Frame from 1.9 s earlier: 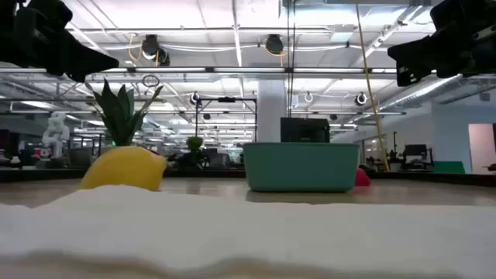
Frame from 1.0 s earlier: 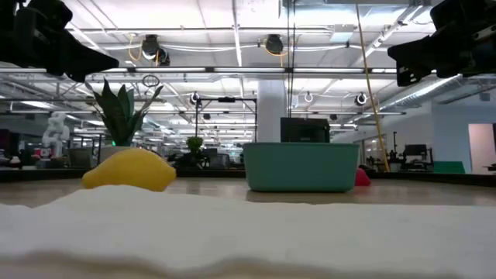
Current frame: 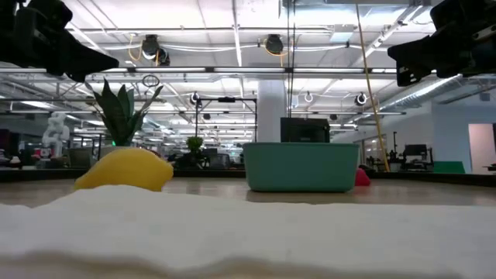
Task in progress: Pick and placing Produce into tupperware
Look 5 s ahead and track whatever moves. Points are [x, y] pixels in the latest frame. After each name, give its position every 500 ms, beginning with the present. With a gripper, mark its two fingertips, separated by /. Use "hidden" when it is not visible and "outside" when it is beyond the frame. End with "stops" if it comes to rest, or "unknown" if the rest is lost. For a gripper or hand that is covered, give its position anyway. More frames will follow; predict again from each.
yellow lemon: [124, 170] [132, 170] [139, 170] [133, 170] [123, 169] [125, 169] [135, 170] [137, 170] [129, 170] stops
robot's left gripper: [118, 64]/[117, 64] [118, 64]/[117, 64] [118, 64]/[117, 63] [120, 53]/[119, 52] [120, 46]/[119, 45] [122, 46]/[121, 45] [131, 31]/[131, 30] [148, 28]/[149, 27] [165, 64]/[164, 63] [162, 110]/[160, 109] [165, 114]/[158, 104]
robot's right gripper: [391, 55]/[391, 55] [391, 55]/[391, 55] [391, 55]/[391, 55] [391, 55]/[391, 55] [391, 55]/[391, 55] [390, 50]/[390, 50] [390, 46]/[390, 46] [386, 48]/[386, 48] [381, 50]/[381, 50] stops

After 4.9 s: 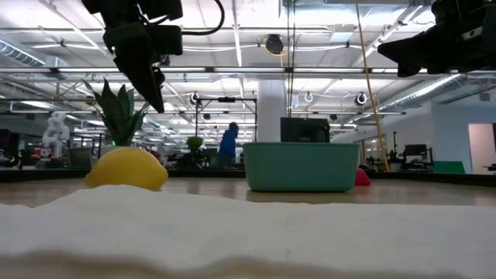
green lime: hidden hidden hidden hidden hidden hidden hidden hidden [163, 160] [176, 126] [182, 68]
robot's left gripper: [164, 113]/[156, 103] [161, 125]/[152, 113] [163, 151]/[151, 145] [159, 159]/[147, 155] [156, 170]/[142, 169] [152, 186]/[136, 188] [152, 186]/[136, 187] [150, 185]/[138, 186] [165, 174]/[153, 174] [183, 143]/[170, 140] [191, 79]/[182, 72]

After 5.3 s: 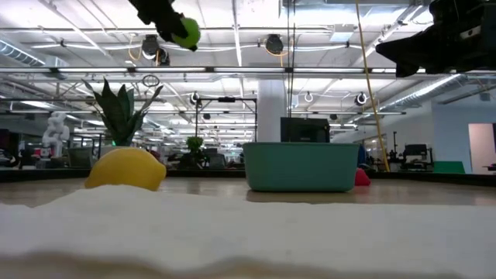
green lime: [185, 33] [207, 34] [232, 42] [249, 53] [263, 72] [277, 90] [287, 105] [290, 115] [289, 119] [287, 129] [286, 135]
robot's left gripper: [195, 47]/[187, 37] [216, 52]/[214, 39] [242, 56]/[240, 39] [263, 67]/[260, 50] [283, 98]/[278, 83] [282, 114]/[267, 105] [304, 105]/[294, 94] [296, 127]/[279, 119] [297, 128]/[278, 124] [295, 147]/[274, 144] [295, 148]/[274, 146]

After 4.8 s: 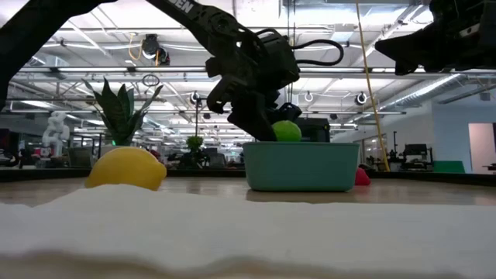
teal tupperware container: [301, 167] [301, 167] [301, 167] [293, 167] [285, 167] stops
robot's left gripper: [295, 149]/[275, 145] [297, 147]/[276, 143] [295, 146]/[276, 139] [295, 163]/[277, 158] [290, 178]/[272, 175] [292, 177]/[274, 175] [293, 178]/[271, 175] [297, 163]/[278, 160] [290, 149]/[277, 147] [280, 138]/[279, 138] [269, 46]/[269, 46]

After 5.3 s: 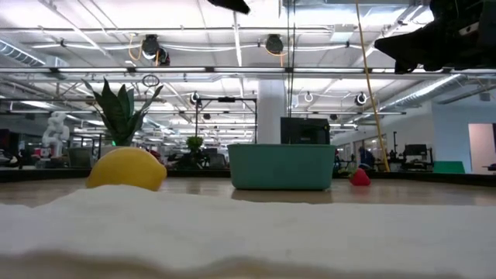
robot's left gripper: [247, 9]/[247, 9] outside [199, 11]/[199, 11] [164, 39]/[164, 39] [147, 63]/[147, 63] [143, 70]/[142, 70] stops
robot's right gripper: [377, 46]/[377, 46] [377, 45]/[377, 45] [377, 45]/[377, 45] [377, 45]/[377, 45] [377, 48]/[377, 48] [372, 55]/[372, 55] [357, 75]/[357, 75] [348, 77]/[348, 77] [345, 106]/[345, 106] [351, 115]/[351, 117] [353, 131]/[354, 136]

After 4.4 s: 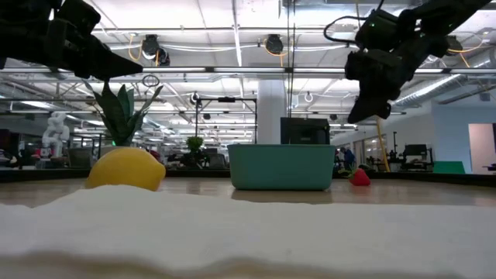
red strawberry: [359, 177] [359, 177] [359, 177] [359, 177] [359, 177] [359, 177] [359, 177] [358, 177] [357, 177] [356, 174] [352, 161]
robot's right gripper: [352, 115]/[352, 116] [352, 128]/[355, 135] [357, 134]/[352, 136] [362, 147]/[358, 149] [365, 158]/[361, 158] [361, 165]/[357, 164] [360, 170]/[357, 168] [360, 173]/[357, 171] [357, 171]/[355, 170] [356, 170]/[355, 170] [356, 160]/[355, 160]

